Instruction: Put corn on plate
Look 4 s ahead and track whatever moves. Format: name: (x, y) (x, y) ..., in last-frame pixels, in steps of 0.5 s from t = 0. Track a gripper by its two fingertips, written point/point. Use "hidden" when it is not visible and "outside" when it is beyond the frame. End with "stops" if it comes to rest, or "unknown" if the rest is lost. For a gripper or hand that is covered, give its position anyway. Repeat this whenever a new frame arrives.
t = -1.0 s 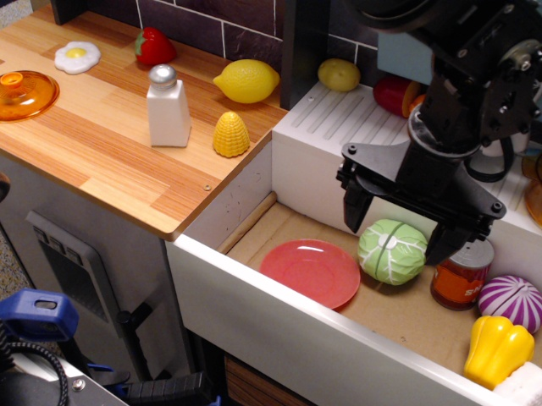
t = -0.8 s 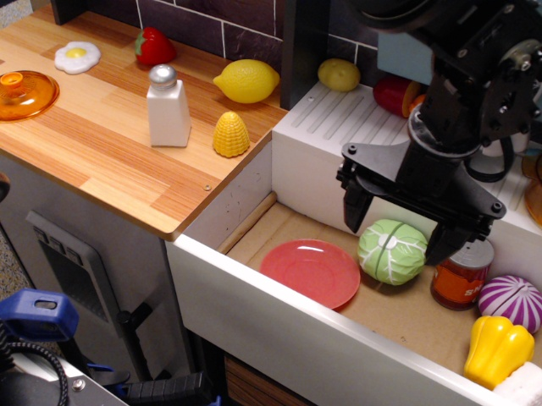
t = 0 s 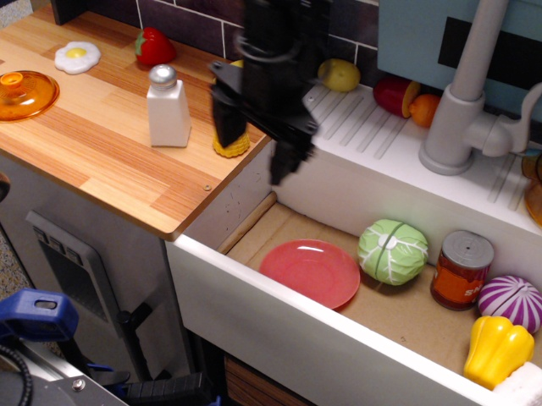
yellow toy corn: (230, 135) (230, 135) (230, 135) (230, 135) (230, 135) (230, 135) (230, 135) (258, 158) (304, 195)
black robot gripper: (225, 145)/(276, 183) (225, 121)/(266, 157) (229, 99)/(267, 133) (236, 97)/(270, 130) (221, 111)/(256, 144) (210, 116)/(242, 148) (208, 127)/(240, 158) (239, 160)/(271, 186) (284, 195)/(319, 222)

